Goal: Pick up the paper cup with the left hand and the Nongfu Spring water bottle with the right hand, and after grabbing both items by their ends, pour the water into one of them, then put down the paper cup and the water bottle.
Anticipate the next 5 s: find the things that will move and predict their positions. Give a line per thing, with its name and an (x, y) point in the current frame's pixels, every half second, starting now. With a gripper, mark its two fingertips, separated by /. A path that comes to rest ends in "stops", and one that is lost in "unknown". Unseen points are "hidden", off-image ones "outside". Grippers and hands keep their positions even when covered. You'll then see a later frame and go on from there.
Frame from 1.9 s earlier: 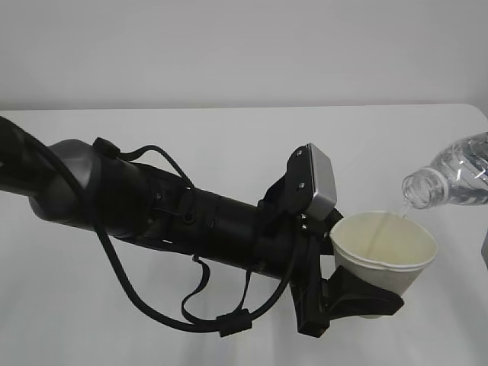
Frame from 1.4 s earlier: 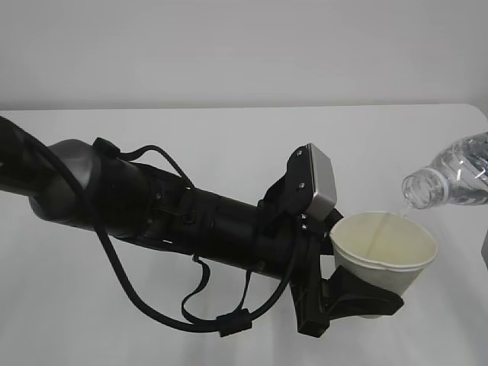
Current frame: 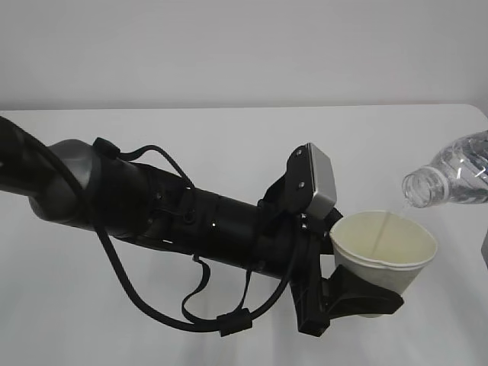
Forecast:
robot's right gripper: (482, 153)/outside (482, 153)/outside (482, 153)/outside (483, 152)/outside (483, 150)/outside (484, 147)/outside (485, 146)/outside stops

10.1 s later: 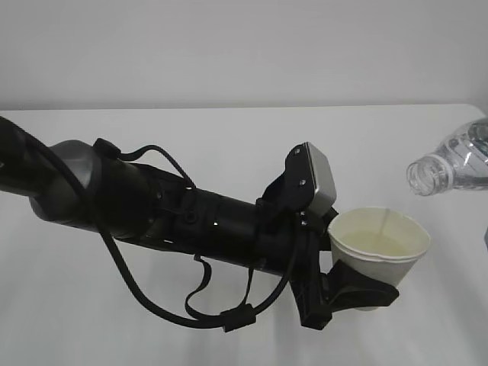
white paper cup: (377, 255) (377, 242) (376, 237) (375, 232) (376, 229) (377, 226) (378, 225) stops
clear water bottle with green label: (461, 159) (464, 148) hidden hidden hidden hidden (485, 170) (478, 169) (467, 163) (455, 179) (438, 169)
robot's left gripper: (388, 259)/(403, 299) (388, 247)/(406, 284) (387, 237)/(407, 271) (387, 235)/(407, 269) (386, 233)/(408, 266) (391, 231)/(412, 265) (392, 230)/(413, 264) (396, 229)/(417, 263) stops
robot's right gripper: outside outside (486, 135)/outside (486, 122)/outside outside outside (482, 139)/outside (462, 159)/outside (435, 168)/(466, 164) (416, 195)/(444, 194) (406, 175)/(432, 174)

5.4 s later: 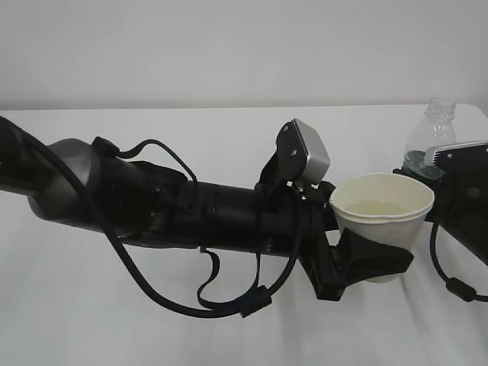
white paper cup: (381, 223) (381, 223) (381, 223) (380, 220) (377, 214) (369, 190) (343, 169) (303, 170) (260, 179) (212, 178) (175, 176)
clear water bottle with green label: (425, 162) (424, 166) (422, 171) stops
robot's left gripper: (396, 228)/(417, 262) (396, 228)/(417, 262) (396, 228)/(417, 262) (396, 228)/(417, 262) (392, 222)/(415, 253) (383, 194)/(410, 216) (361, 171)/(385, 194) (324, 181)/(343, 203) (274, 179)/(292, 197) (226, 178)/(244, 192) (183, 179)/(205, 188)
robot's right gripper: (396, 176)/(421, 172) (391, 182)/(416, 177) (386, 184)/(421, 177) (394, 188)/(433, 181) (410, 204)/(452, 197) (429, 214)/(474, 205) (442, 209)/outside stops

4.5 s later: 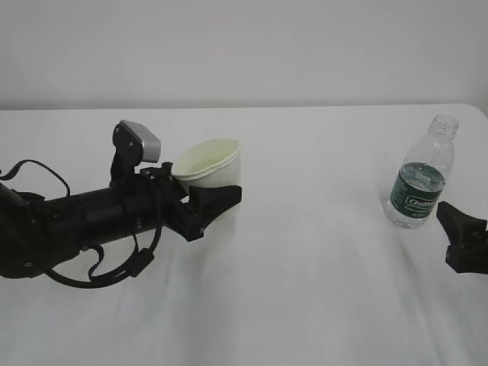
white paper cup: (210, 178) (174, 175) (146, 169) (132, 163) (125, 169) (123, 174) (131, 180) (134, 184) stops
robot's left gripper: (225, 178)/(243, 192) (181, 179)/(203, 188) (152, 171)/(176, 177) (137, 168)/(163, 171) (125, 167)/(152, 170) (127, 176)/(154, 179) (135, 183)/(161, 186) (134, 186)/(163, 189) (131, 190)/(167, 193) (130, 197)/(165, 201) (111, 210)/(149, 213)
robot's right gripper: (443, 209)/outside (443, 209)/outside (443, 209)/outside (448, 209)/outside (447, 215)/outside (447, 215)/outside (443, 216)/outside (442, 216)/outside (441, 217)/(486, 208) (439, 217)/(485, 208) (437, 218)/(483, 208)

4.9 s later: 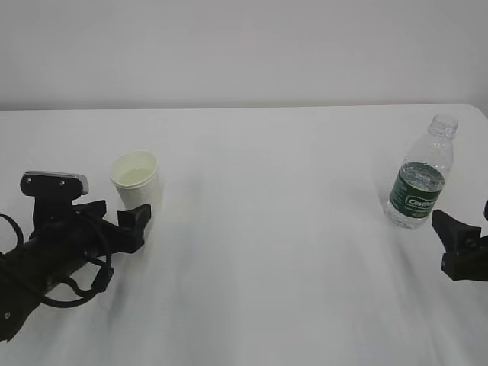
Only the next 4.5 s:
robot's left gripper: (114, 207)/(151, 210) (97, 208)/(135, 212) (90, 176)/(129, 179) (73, 140)/(114, 141) (47, 116)/(90, 117) outside/(42, 89) outside outside outside outside
robot's right gripper: (438, 217)/(484, 208) (444, 196)/outside (453, 177)/outside (469, 132)/outside outside outside outside stops

